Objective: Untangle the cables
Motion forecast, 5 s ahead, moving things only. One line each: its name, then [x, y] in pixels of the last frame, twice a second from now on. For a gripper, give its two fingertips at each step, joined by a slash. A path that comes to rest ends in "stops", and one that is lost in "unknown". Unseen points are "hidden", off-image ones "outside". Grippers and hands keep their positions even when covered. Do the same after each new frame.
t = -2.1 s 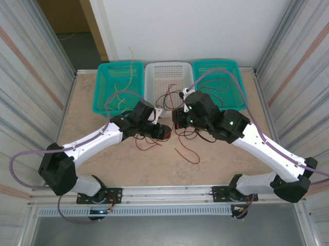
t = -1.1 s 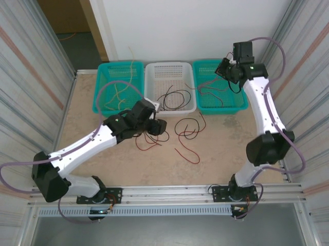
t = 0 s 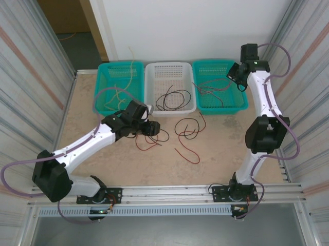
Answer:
red cable: [213, 86] [215, 87] [218, 88] [221, 89] stops
red cable: [190, 139] [190, 139] [189, 140] [188, 142] [184, 134] [180, 124] [179, 120] [178, 115] [181, 111] [186, 106] [190, 101]
black cable: [187, 129] [187, 129] [187, 129] [187, 130] [184, 132] [180, 134] [178, 135] stops
robot's left gripper: [149, 127]/[158, 129] [147, 126]/[157, 127] [147, 126]/[157, 127] [147, 127]/[157, 127] [150, 126]/[159, 126] [168, 130]/[176, 134] [174, 121]/[176, 121] [157, 111]/[157, 111] [154, 116]/[157, 113] [144, 118]/[153, 117] [142, 123]/[152, 123]
robot's right gripper: [233, 78]/[234, 79] [213, 86]/[226, 90] [191, 142]/[202, 140] [186, 152]/[193, 151] [185, 145]/[185, 145] [183, 124]/[183, 124] [184, 120]/[185, 119] [194, 117]/[194, 117] [204, 93]/[205, 93] [214, 69]/[214, 69] [219, 69]/[226, 72]

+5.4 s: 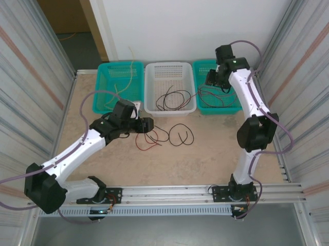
red cable: [194, 97] [194, 97] [194, 97] [194, 97] [194, 97] [194, 97] [198, 95] [208, 90] [212, 92] [212, 95] [212, 95]
robot's left gripper: [143, 124]/[153, 124] [141, 124]/[151, 124] [142, 125]/[151, 125] [144, 127]/[153, 127] [145, 130]/[154, 130] [146, 130]/[155, 131] [146, 130]/[154, 131] [146, 130]/[155, 131] [153, 135]/[162, 137] [165, 137]/[172, 139] [169, 138]/[171, 138]
robot's right gripper: [210, 83]/[219, 85] [195, 94]/[204, 96] [203, 84]/[209, 86] [195, 92]/[202, 94] [184, 97]/[189, 99] [185, 98]/[188, 99] [186, 99]/[186, 99] [198, 80]/[198, 80] [213, 89]/[219, 90] [207, 110]/[216, 111] [209, 126]/[217, 128]

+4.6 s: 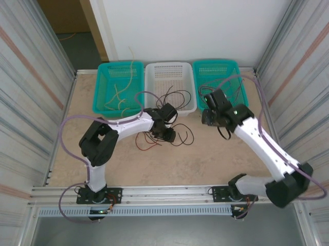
black cable: [176, 135] [178, 137] [182, 127] [172, 111] [166, 101] stops
black cable: [156, 134] [156, 134] [156, 134] [156, 134] [156, 134] [156, 134] [156, 135] [157, 134] [160, 128] [164, 120] [166, 117]
red cable: [147, 140] [147, 140] [147, 140] [147, 140] [147, 140] [147, 140] [147, 140] [147, 140] [152, 140] [162, 138] [168, 138]
robot's left gripper: [165, 138]/[172, 140] [169, 138]/[169, 138] [170, 124]/[170, 124] [155, 85]/[155, 85] [148, 84]/[157, 83] [136, 122]/[145, 124] [145, 141]/[155, 146] [143, 136]/[153, 141] [141, 132]/[152, 134] [146, 122]/[156, 123] [154, 119]/[159, 119]
robot's right gripper: [207, 117]/[216, 118] [210, 126]/[217, 127] [201, 125]/[215, 127] [194, 128]/[207, 130] [179, 139]/[191, 138] [166, 136]/[173, 135] [169, 137]/[172, 136] [171, 138]/[171, 138] [174, 129]/[175, 129] [184, 119]/[184, 119] [181, 118]/[181, 118]

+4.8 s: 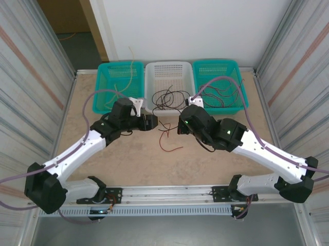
black cable: [166, 118] [166, 116] [166, 114] [160, 113] [158, 110] [161, 106] [161, 102] [159, 96] [158, 94] [157, 89] [154, 78]
red cable: [168, 137] [168, 139] [167, 140] [160, 139] [155, 131] [160, 129] [163, 133] [162, 127] [162, 125] [163, 130] [173, 137]
robot's left gripper: [151, 120]/[159, 121] [157, 116]/[158, 116] [157, 120]/[157, 120] [154, 125]/[154, 126] [147, 112]/[147, 112] [149, 108]/[150, 108] [150, 104]/[151, 104] [148, 96]/[148, 96] [146, 94]/[146, 94] [146, 92]/[146, 92] [140, 76]/[140, 76]
robot's right gripper: [182, 118]/[182, 118] [182, 117]/[182, 117] [193, 105]/[193, 105] [196, 98]/[200, 98] [176, 115]/[194, 113] [166, 118]/[183, 117] [171, 119]/[185, 120] [165, 130]/[183, 127] [158, 123]/[170, 121] [164, 120]/[164, 120] [178, 135]/[178, 135]

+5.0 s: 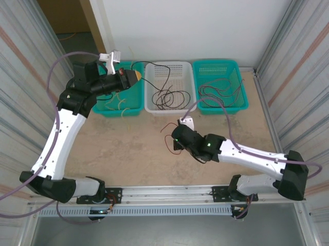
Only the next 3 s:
black cable: [154, 78] [155, 81] [167, 94] [169, 95] stops
red cable: [173, 137] [190, 133] [214, 108] [214, 99] [214, 96] stops
robot's left gripper: [140, 76]/[140, 76] [144, 76]/[148, 74] [160, 82]/[178, 88] [140, 87]/[159, 92] [111, 105]/[130, 106] [83, 121]/[103, 117] [84, 122]/[101, 116]
robot's right gripper: [178, 135]/[179, 135] [197, 133]/[197, 133] [225, 103]/[225, 103] [224, 75]/[233, 80] [219, 84]/[236, 91] [229, 120]/[247, 129] [234, 123]/[251, 130]

